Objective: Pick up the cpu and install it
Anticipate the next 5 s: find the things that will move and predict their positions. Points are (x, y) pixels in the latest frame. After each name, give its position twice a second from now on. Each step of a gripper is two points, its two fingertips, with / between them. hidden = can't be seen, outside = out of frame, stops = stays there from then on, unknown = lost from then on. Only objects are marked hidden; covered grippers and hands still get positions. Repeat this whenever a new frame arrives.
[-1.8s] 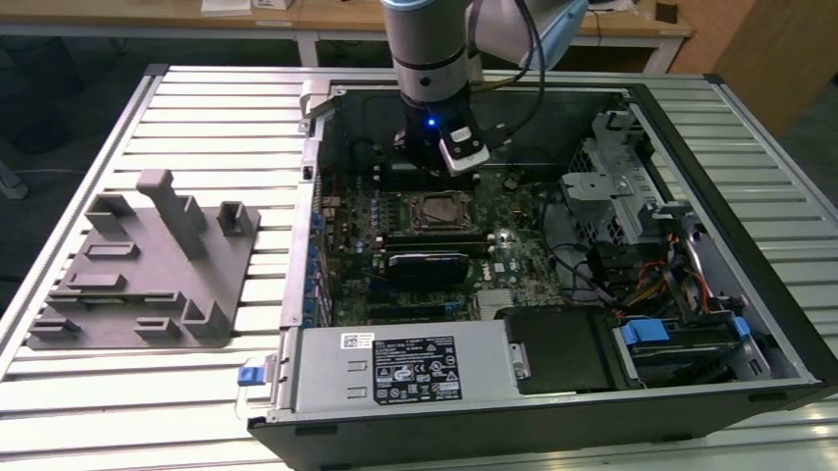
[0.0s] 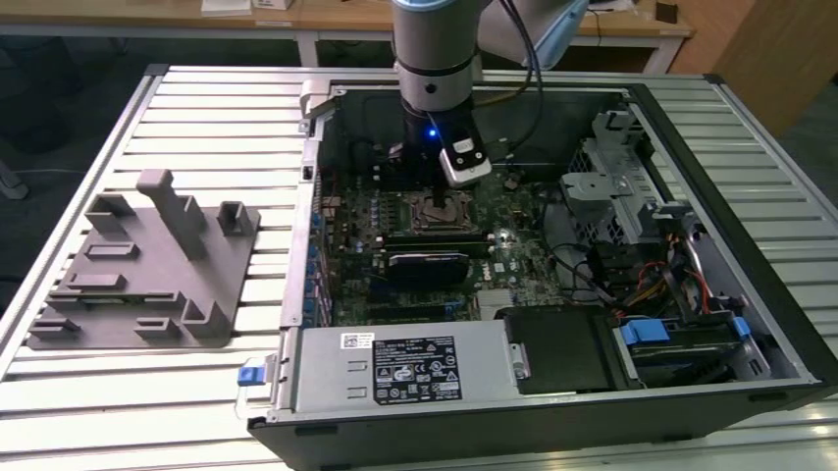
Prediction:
gripper: (440, 203)/(440, 203) (439, 203)/(438, 203) (439, 201)/(438, 201) (440, 197)/(439, 197) (440, 196)/(439, 196) (440, 196)/(439, 196) (440, 196)/(439, 196) (440, 193)/(440, 193) (441, 186)/(440, 186) stops

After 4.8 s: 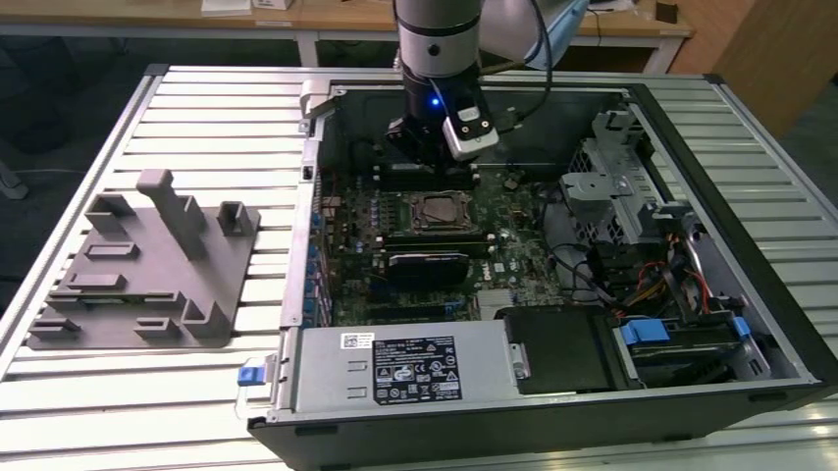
gripper: (441, 184)/(441, 184) (441, 185)/(441, 185) (442, 187)/(441, 187) (442, 189)/(442, 189) (442, 191)/(442, 191) (443, 194)/(442, 194) (443, 196)/(442, 196) (444, 201)/(443, 201) (444, 207)/(443, 207) (442, 212)/(441, 212) (438, 213)/(437, 213)

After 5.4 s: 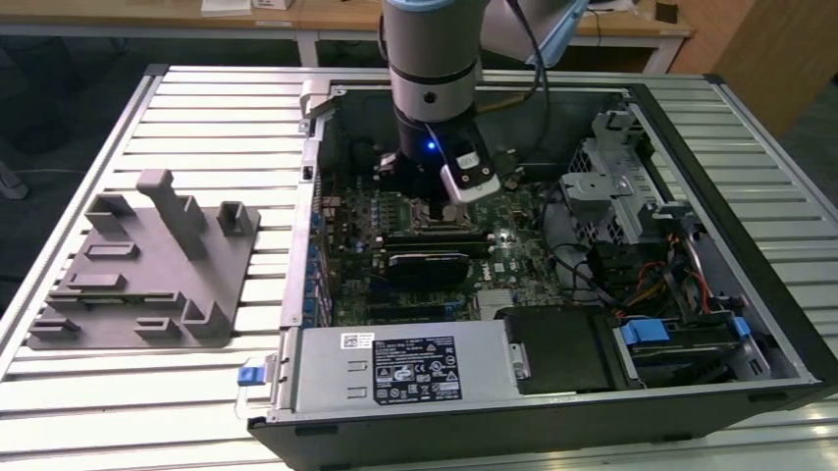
gripper: (435, 214)/(435, 214) (432, 217)/(431, 217) (427, 221)/(427, 221) (424, 225)/(423, 225) (421, 227)/(420, 227) (418, 228)/(418, 228) (417, 228)/(417, 228) stops

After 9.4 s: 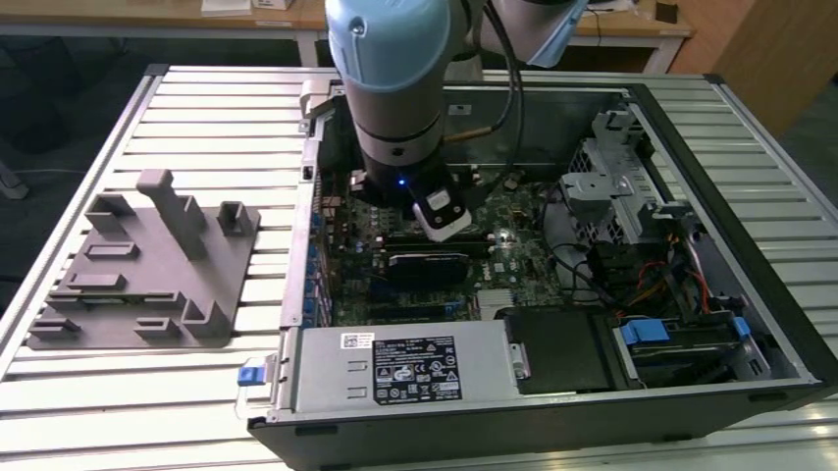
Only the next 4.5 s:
gripper: (408, 213)/(408, 213) (409, 208)/(409, 208) (414, 212)/(414, 212) (421, 214)/(420, 214) (425, 214)/(425, 214) (428, 210)/(427, 210) (431, 208)/(431, 208) (437, 207)/(437, 207) (442, 205)/(442, 205) (445, 201)/(445, 201)

